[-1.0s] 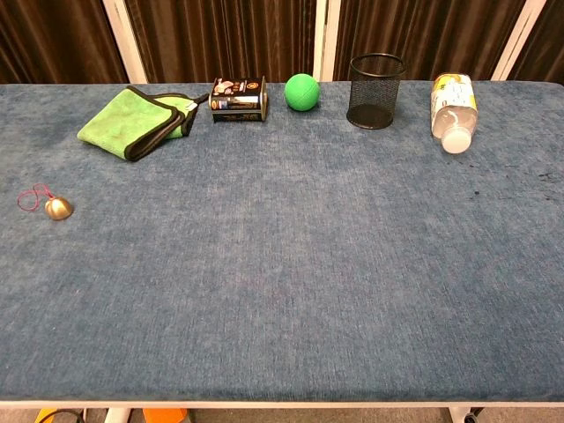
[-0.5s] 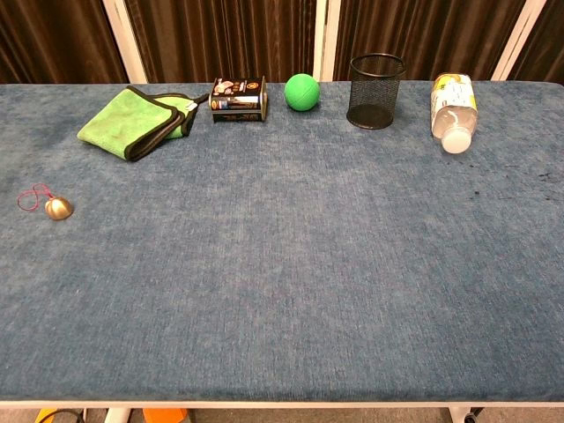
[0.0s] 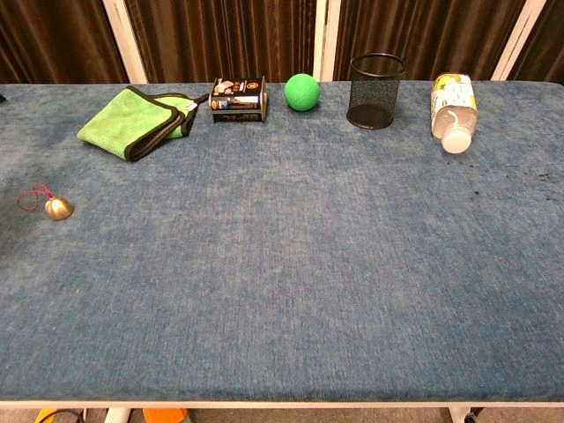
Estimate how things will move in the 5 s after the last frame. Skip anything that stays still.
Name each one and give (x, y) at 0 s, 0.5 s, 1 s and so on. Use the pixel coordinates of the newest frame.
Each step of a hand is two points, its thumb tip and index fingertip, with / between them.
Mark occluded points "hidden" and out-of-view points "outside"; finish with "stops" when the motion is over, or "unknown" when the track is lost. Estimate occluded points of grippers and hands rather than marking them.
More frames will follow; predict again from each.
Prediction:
small brass bell with red cord: (56, 207) (56, 207) (56, 207) (56, 207) (56, 207) (56, 207) (57, 207) (57, 206) (59, 185) (53, 149) (51, 164)
black five-fingered robot hand: outside (28, 204)/(53, 164) (38, 205)/(58, 174) (45, 206)/(58, 186) (47, 202)/(55, 190) (48, 199)/(52, 191) (52, 201)/(52, 194) (53, 200)/(49, 195) (51, 176)/(48, 172) (44, 140)/(39, 136) (44, 154)/(38, 151)

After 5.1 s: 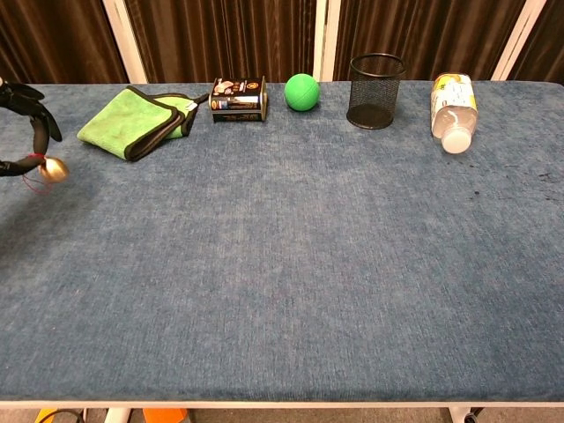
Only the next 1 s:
small brass bell with red cord: (51, 169) (52, 197) (53, 206)
black five-fingered robot hand: (44, 160)/(39, 156) (48, 189)/(42, 186) (48, 200)/(43, 196)

